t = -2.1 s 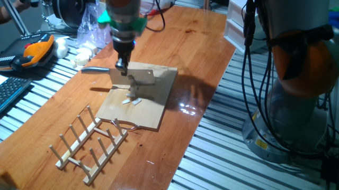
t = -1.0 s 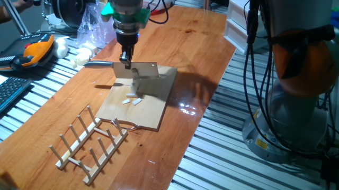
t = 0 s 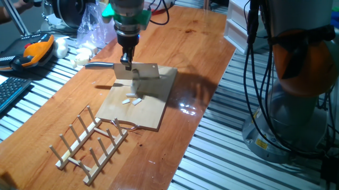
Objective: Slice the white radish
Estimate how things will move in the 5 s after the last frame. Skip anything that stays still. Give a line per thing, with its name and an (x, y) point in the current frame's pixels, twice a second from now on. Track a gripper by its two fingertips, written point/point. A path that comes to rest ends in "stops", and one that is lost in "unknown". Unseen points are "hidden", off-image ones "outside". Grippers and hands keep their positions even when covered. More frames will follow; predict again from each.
steel cleaver: (130, 70) (131, 77) (131, 77) (130, 74) (129, 69) (130, 69) stops
gripper: (128, 70)/(128, 70) (129, 76)/(129, 76) (129, 77)/(129, 77) (126, 72)/(127, 72) (127, 67)/(127, 67) (128, 72)/(128, 71) (128, 75)/(128, 75) (127, 73)/(127, 73) (126, 65)/(126, 65) (128, 68)/(128, 68) (129, 71)/(129, 71)

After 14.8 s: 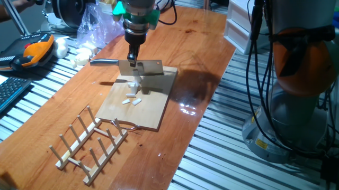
steel cleaver: (135, 67) (135, 68) (136, 69) (136, 70) (137, 71) (137, 72) (135, 71) (129, 66) (127, 69) (120, 72) (111, 75)
gripper: (132, 66)/(132, 66) (132, 67)/(132, 67) (133, 68)/(133, 67) (133, 70)/(133, 69) (134, 70)/(134, 70) (135, 72)/(135, 71) (132, 70)/(132, 70) (126, 64)/(126, 63) (127, 68)/(127, 67) (118, 70)/(118, 70) (107, 71)/(107, 71)

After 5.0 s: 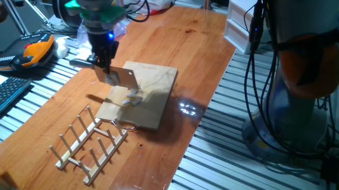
steel cleaver: (111, 75) (104, 83) (103, 75) (121, 74) (129, 70) (135, 63) (135, 61) (133, 65) (132, 69) (133, 72) (134, 74)
gripper: (107, 71)/(107, 71) (99, 78)/(99, 78) (100, 72)/(100, 71) (117, 72)/(117, 71) (127, 66)/(128, 66) (134, 61)/(134, 61) (130, 60)/(130, 59) (130, 65)/(130, 65) (129, 68)/(130, 68) (131, 72)/(131, 72) (131, 72)/(132, 71)

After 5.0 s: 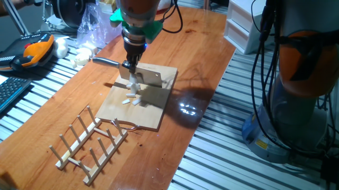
steel cleaver: (134, 74) (134, 76) (135, 77) (134, 77) (132, 76) (130, 74) (128, 72) (126, 70) (128, 72) (131, 76) (132, 77)
gripper: (131, 72)/(132, 71) (132, 73)/(132, 73) (133, 76)/(133, 75) (132, 76)/(132, 75) (128, 72)/(128, 72) (127, 73)/(128, 72) (126, 67)/(126, 67) (124, 68)/(124, 68) (123, 70)/(124, 70) (130, 74)/(130, 74) (131, 76)/(131, 76)

